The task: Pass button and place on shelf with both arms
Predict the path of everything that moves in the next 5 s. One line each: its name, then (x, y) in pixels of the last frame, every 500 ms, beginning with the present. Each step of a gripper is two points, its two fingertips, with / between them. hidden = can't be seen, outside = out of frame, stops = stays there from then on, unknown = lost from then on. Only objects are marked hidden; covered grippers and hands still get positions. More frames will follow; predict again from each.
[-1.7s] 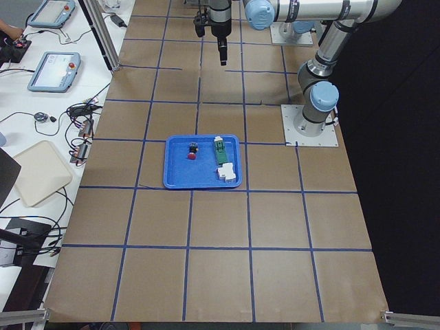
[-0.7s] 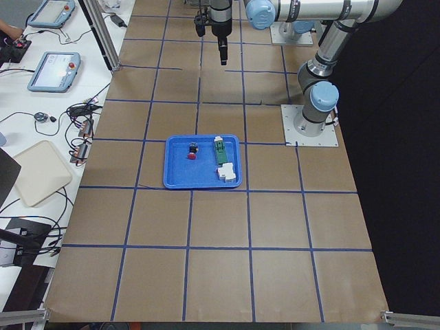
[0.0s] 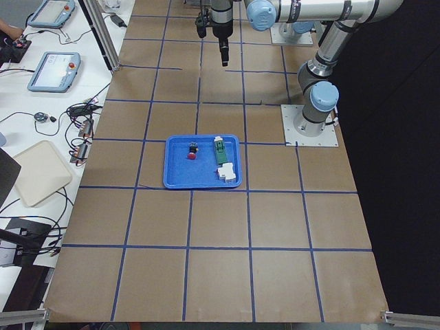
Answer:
robot's left gripper: (225, 67)/(224, 53) (225, 69)/(223, 55) (215, 86)/(210, 71) (206, 117)/(192, 104) (206, 138)/(186, 132) (201, 145)/(181, 144) (200, 147)/(181, 148) (201, 151)/(183, 152) (202, 153)/(184, 153) (202, 154)/(184, 155) (197, 154)/(188, 155)

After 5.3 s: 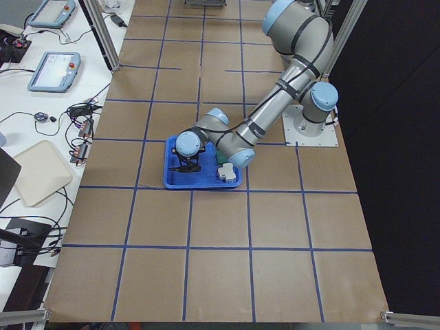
robot's left gripper: (194, 150)/(185, 151) (183, 108)/(175, 108) (189, 62)/(181, 62) (199, 38)/(191, 38) (202, 23)/(194, 23) (206, 13)/(198, 13) (208, 9)/(201, 9) (211, 5)/(203, 5) (212, 3)/(204, 3) stops

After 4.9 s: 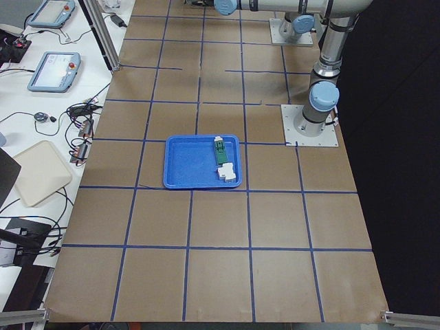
robot's left gripper: (213, 2)/(205, 2) (213, 2)/(205, 2) (213, 2)/(205, 3) outside (201, 21)/(182, 17) (202, 69)/(185, 59) (213, 70)/(204, 57) (218, 63)/(212, 50) (219, 64)/(217, 51) (221, 63)/(221, 50) (221, 63)/(221, 49)

